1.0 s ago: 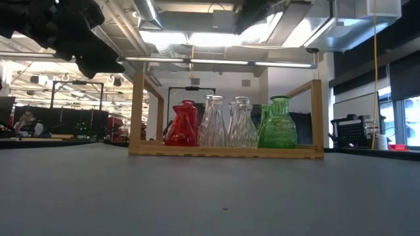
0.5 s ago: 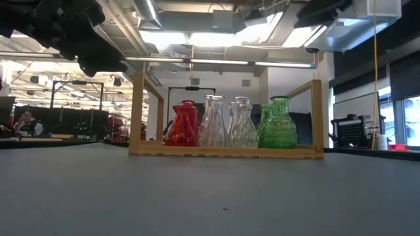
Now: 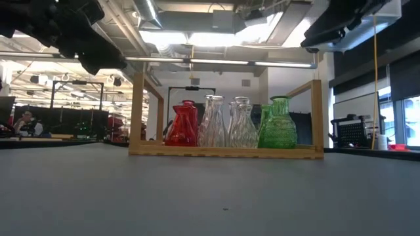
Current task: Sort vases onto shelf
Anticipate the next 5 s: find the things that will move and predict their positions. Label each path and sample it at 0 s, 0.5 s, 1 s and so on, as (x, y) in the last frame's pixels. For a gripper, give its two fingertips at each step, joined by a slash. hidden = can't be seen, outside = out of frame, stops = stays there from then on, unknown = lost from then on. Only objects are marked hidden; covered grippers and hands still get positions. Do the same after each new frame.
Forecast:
robot's left gripper: (127, 66)/(121, 55) (127, 50)/(125, 48) (106, 36)/(106, 36) (94, 34)/(93, 34) stops
robot's right gripper: (305, 35)/(302, 44) (320, 18)/(319, 19) (335, 34)/(333, 35) (342, 49)/(340, 51) (336, 62)/(334, 63) stops

